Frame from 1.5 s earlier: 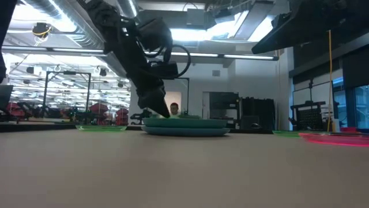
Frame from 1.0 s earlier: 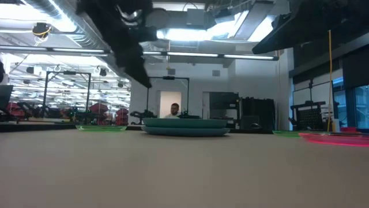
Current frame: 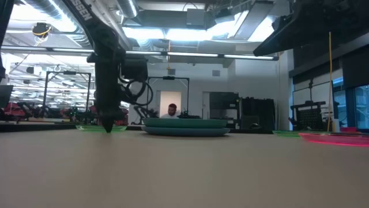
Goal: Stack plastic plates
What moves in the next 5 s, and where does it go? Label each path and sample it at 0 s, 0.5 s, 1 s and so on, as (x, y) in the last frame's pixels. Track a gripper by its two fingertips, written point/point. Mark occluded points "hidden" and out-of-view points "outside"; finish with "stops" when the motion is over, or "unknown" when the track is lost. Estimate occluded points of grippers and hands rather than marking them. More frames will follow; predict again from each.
translucent green plastic plate: (101, 128) (116, 117) (130, 107) (151, 110) (174, 117) stops
translucent pink plastic plate: (341, 139) (341, 139) (341, 139) (341, 139) (341, 139) (341, 139) (341, 139) (331, 135) (280, 116) (216, 83) (183, 98)
robot's left gripper: (107, 128)/(109, 132) (110, 130)/(110, 130) (127, 107)/(127, 107) (171, 90)/(171, 90) (172, 95)/(173, 96) (174, 84)/(174, 84) (147, 66)/(143, 64) (135, 68)/(131, 65) (135, 68)/(131, 65) (137, 66)/(134, 64) (140, 64)/(138, 61)
robot's right gripper: (263, 52)/(256, 54) (263, 52)/(256, 55) (261, 52)/(255, 54) (262, 53)/(256, 55) (262, 52)/(256, 55) (295, 90)/(287, 91) (340, 139)/(336, 135) (336, 145)/(336, 142) (302, 124)/(302, 124) (225, 76)/(225, 76) (182, 90)/(182, 90)

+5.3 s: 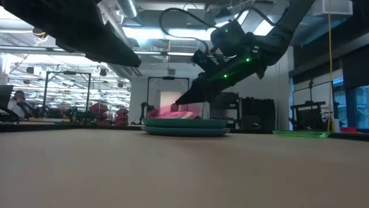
translucent green plastic plate: (302, 134) (302, 134) (302, 134) (302, 134) (297, 133) (281, 126) (224, 100) (185, 100) (184, 115) hidden hidden
robot's left gripper: (140, 62)/(138, 59) (141, 69)/(139, 67) (136, 86)/(134, 84) (126, 91)/(123, 89) (126, 91)/(123, 89) (126, 91)/(123, 89) (129, 91)/(127, 89) (127, 76)/(126, 73) (125, 74)/(123, 72) (126, 72)/(124, 69) (125, 65)/(125, 65)
robot's right gripper: (177, 102)/(178, 101) (220, 99)/(220, 97) (272, 116)/(273, 112) (285, 132)/(288, 128) (289, 133)/(290, 132) (280, 125)/(280, 125) (226, 90)/(226, 90) (190, 90)/(190, 90) (187, 106)/(187, 105) (197, 87)/(199, 86) (243, 74)/(243, 75)

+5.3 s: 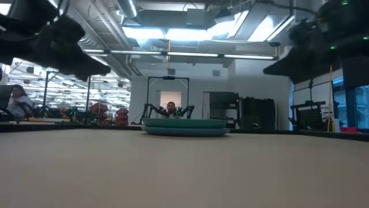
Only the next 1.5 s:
robot's left gripper: (111, 69)/(111, 69) (101, 60)/(101, 60) (96, 53)/(96, 53) (96, 54)/(96, 54)
robot's right gripper: (264, 72)/(264, 72) (280, 62)/(280, 62) (285, 67)/(285, 67) (285, 67)/(285, 68)

